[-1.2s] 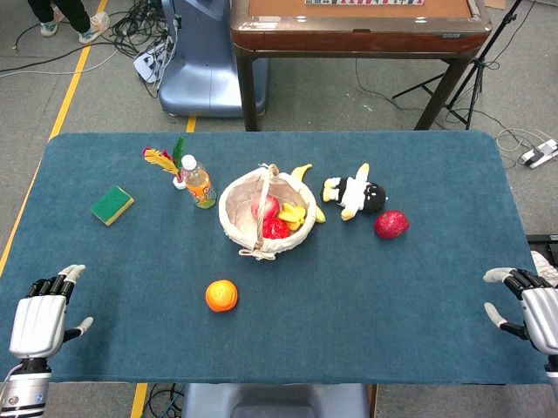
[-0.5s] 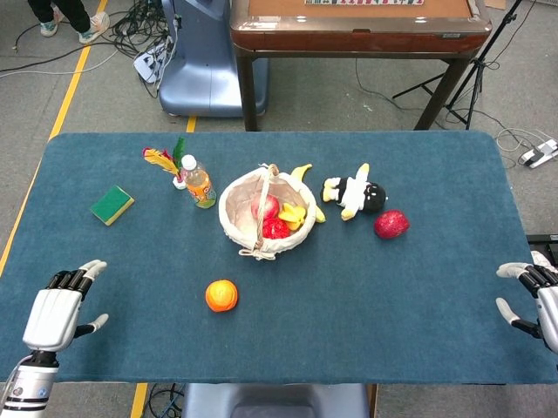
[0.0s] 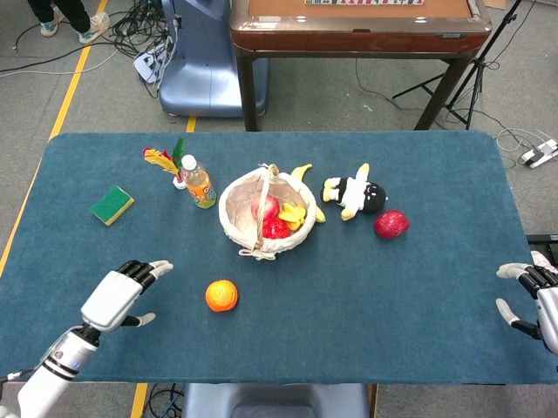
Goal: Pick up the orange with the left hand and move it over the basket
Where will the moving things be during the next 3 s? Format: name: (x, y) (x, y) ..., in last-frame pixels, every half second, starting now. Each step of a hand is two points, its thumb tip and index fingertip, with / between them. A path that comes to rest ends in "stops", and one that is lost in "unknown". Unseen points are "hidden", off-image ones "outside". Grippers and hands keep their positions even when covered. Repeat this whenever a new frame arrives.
orange: (221, 295) (221, 295) (221, 295) (214, 278) (216, 245) (225, 221) (235, 213)
left robot hand: (153, 315)/(172, 266) (198, 320)/(226, 274) (214, 316)/(240, 278) (212, 297)/(227, 262) (216, 265)/(224, 229) (226, 241)/(232, 203) (236, 235)/(241, 192)
right robot hand: (498, 300)/(498, 273) (500, 303)/(501, 277) (505, 305)/(506, 279) (505, 305)/(506, 279) (505, 306)/(506, 280) (507, 308)/(508, 282) (509, 309)/(510, 283)

